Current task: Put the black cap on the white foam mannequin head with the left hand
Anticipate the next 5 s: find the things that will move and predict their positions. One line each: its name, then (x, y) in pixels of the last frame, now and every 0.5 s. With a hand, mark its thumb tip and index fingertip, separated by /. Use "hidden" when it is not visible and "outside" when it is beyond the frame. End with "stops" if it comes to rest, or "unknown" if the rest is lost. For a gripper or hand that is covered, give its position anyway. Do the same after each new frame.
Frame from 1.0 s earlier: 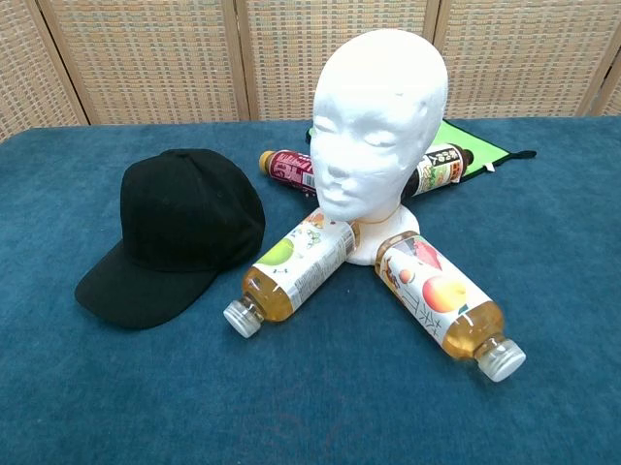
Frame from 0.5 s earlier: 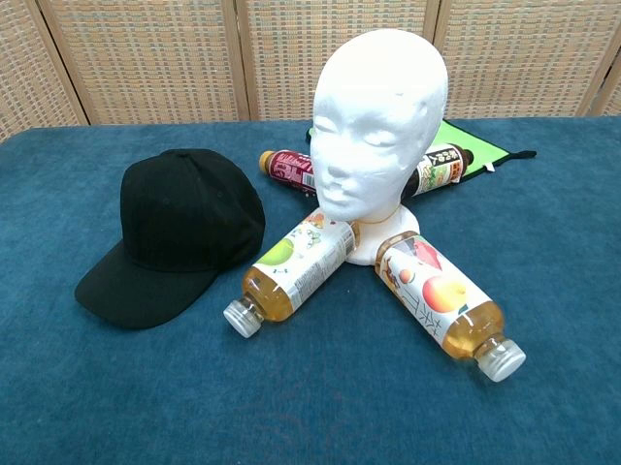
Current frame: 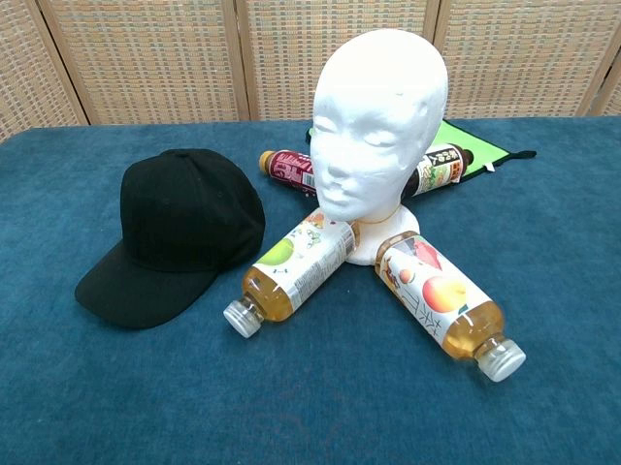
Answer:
black baseball cap: (176, 235) (176, 235) (176, 235) (176, 235) (176, 235) (178, 233) (181, 232) (178, 220) (162, 191) (127, 131) (114, 67)
five-fingered robot hand: outside outside (13, 305)/(64, 220) (35, 315)/(86, 235) (77, 318)/(123, 249) (100, 301)/(131, 255) (113, 294)/(135, 257) (103, 275)/(125, 243) (79, 230)/(96, 209) (39, 146)/(50, 132) (17, 52)/(32, 42)

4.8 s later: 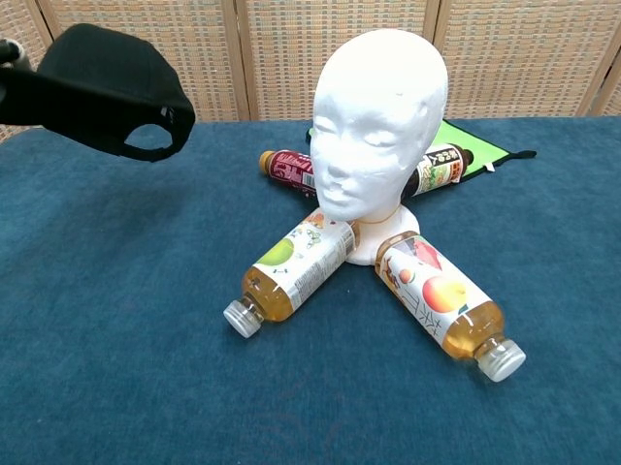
black baseball cap: (100, 93) (134, 29) (212, 0) (309, 0) (352, 1) (376, 12) (375, 32) (373, 48) (369, 59) (376, 71) (378, 74)
five-fingered robot hand: (10, 85)/(24, 70) (27, 3)/(44, 0) outside outside outside (284, 0)/(308, 0) (298, 7)/(325, 0) (298, 30)/(332, 12) (282, 44)/(315, 27) (260, 67)/(331, 21) (216, 80)/(296, 4)

